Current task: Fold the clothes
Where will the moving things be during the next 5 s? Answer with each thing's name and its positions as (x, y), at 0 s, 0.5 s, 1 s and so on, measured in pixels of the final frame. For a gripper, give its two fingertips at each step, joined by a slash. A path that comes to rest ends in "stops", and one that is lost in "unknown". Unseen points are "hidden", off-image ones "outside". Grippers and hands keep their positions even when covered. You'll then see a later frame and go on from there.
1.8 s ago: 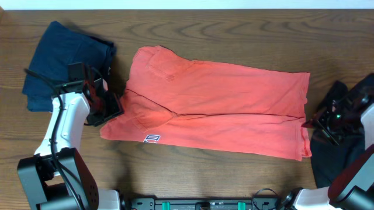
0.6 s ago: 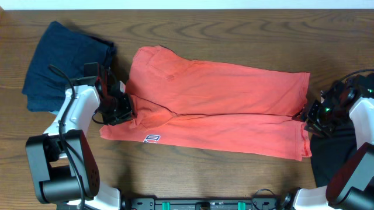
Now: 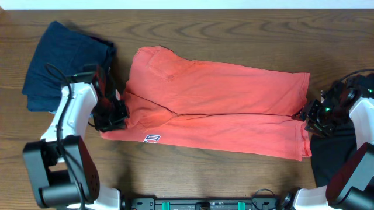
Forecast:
robot's left gripper: (126, 124)/(126, 124) (125, 108)/(126, 108) (124, 125)/(129, 123) (123, 77)/(138, 72) (145, 66)/(158, 64) (152, 65)/(153, 65) (143, 41)/(144, 41) (137, 54)/(148, 52) (136, 58)/(148, 56) (138, 66)/(151, 63) (147, 66)/(148, 66)
robot's right gripper: (293, 117)/(305, 127) (293, 116)/(305, 126) (295, 112)/(307, 122) (294, 104)/(305, 113) (293, 100)/(305, 110) (297, 94)/(308, 101) (312, 69)/(324, 75) (302, 68)/(316, 77) (301, 71)/(306, 75) (300, 72)/(300, 72) (298, 68)/(298, 68)

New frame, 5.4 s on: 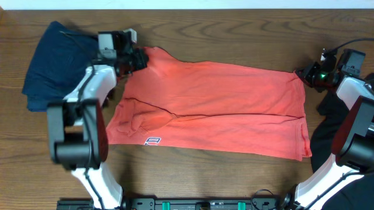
red t-shirt: (207, 107) (210, 107) (208, 115) (206, 122) (206, 123) (204, 125) stops
robot's left gripper: (146, 57)/(146, 57) (141, 62)/(142, 61) (135, 96)/(135, 96) (127, 124)/(127, 123) (115, 132)/(128, 128) (115, 113)/(129, 109) (131, 95)/(144, 95) (131, 106)/(131, 106) (118, 109)/(118, 109) (119, 88)/(129, 86) (135, 76)/(144, 79)
robot's right gripper: (297, 71)/(297, 71) (307, 68)/(307, 68) (304, 92)/(304, 92) (303, 117)/(303, 117) (305, 129)/(322, 138) (290, 113)/(304, 122) (275, 112)/(288, 119) (274, 116)/(282, 121) (281, 118)/(281, 118) (278, 119)/(283, 122) (273, 120)/(281, 124)

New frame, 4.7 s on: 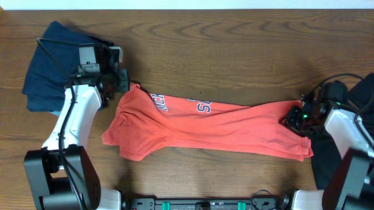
robot's left gripper: (121, 77)/(130, 77) (134, 78)/(143, 81) (133, 84)/(140, 87) (135, 87)/(135, 88) (112, 81)/(113, 81) (101, 72)/(117, 69) (114, 70)/(128, 71) (124, 71)/(138, 75) (131, 79)/(131, 79) (112, 78)/(113, 78) (112, 73)/(121, 71)
robot's right gripper: (280, 121)/(287, 125) (266, 124)/(274, 128) (263, 127)/(271, 133) (263, 125)/(270, 130) (267, 128)/(271, 131) (266, 127)/(272, 132) (273, 130)/(280, 134) (277, 128)/(279, 130) stops

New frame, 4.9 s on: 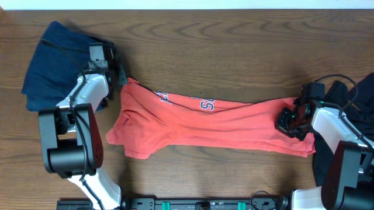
robot's left gripper: (112, 77)/(117, 75) (118, 77)/(128, 79) (123, 81)/(129, 83) (116, 84)/(116, 84) (116, 81)/(118, 80) (121, 79)/(132, 79) (122, 81)/(123, 81) (112, 80)/(112, 79) (106, 89)/(115, 83) (110, 106)/(117, 103) (125, 143)/(139, 137)
robot's right gripper: (277, 128)/(279, 130) (274, 126)/(279, 130) (274, 126)/(279, 130) (274, 126)/(279, 130) (273, 125)/(279, 130) (272, 124)/(279, 130) (272, 124)/(279, 130) (272, 124)/(279, 130) (272, 124)/(281, 131) (276, 115)/(287, 122) (273, 114)/(287, 121)

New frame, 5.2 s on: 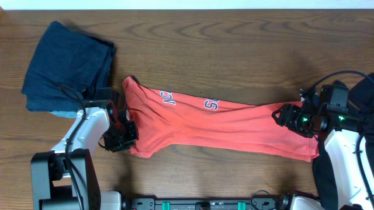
red t-shirt: (207, 122) (210, 121) (211, 122) (211, 122) (211, 122) (208, 121) (196, 119) (188, 118) (200, 117) (198, 116) (191, 116)
robot's left gripper: (134, 146)/(135, 145) (156, 120)/(157, 119) (169, 108)/(171, 108) (158, 107)/(172, 105) (144, 110)/(161, 109) (153, 114)/(154, 114) (123, 114)/(124, 114) (130, 113)/(133, 112) (127, 92)/(130, 91) stops
robot's right gripper: (273, 114)/(287, 121) (273, 113)/(287, 120) (273, 113)/(287, 120) (273, 114)/(287, 121) (284, 116)/(305, 129) (300, 118)/(317, 135) (288, 119)/(305, 134) (266, 117)/(270, 119) (289, 117)/(289, 117) (274, 115)/(274, 115) (239, 109)/(250, 110)

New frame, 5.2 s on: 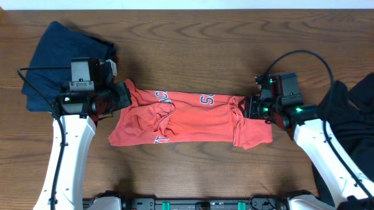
red t-shirt: (190, 117) (190, 117) (193, 116) (203, 116) (213, 115) (212, 115) (206, 115) (206, 115) (206, 115) (207, 115) (212, 116)
robot's left gripper: (127, 94)/(130, 93) (127, 94)/(130, 93) (126, 95)/(131, 93) (126, 95)/(131, 93) (126, 95)/(131, 94) (126, 96)/(131, 94) (126, 96)/(131, 94) (126, 96)/(131, 94) (124, 97)/(134, 94) (134, 108)/(155, 103) (162, 118)/(178, 114)
robot's right gripper: (239, 104)/(252, 105) (262, 114)/(284, 122) (256, 124)/(256, 124) (291, 108)/(291, 108) (280, 103)/(280, 103) (260, 102)/(260, 102) (228, 110)/(240, 105) (221, 112)/(240, 106) (224, 130)/(225, 130) (223, 113)/(238, 110) (233, 106)/(247, 106)

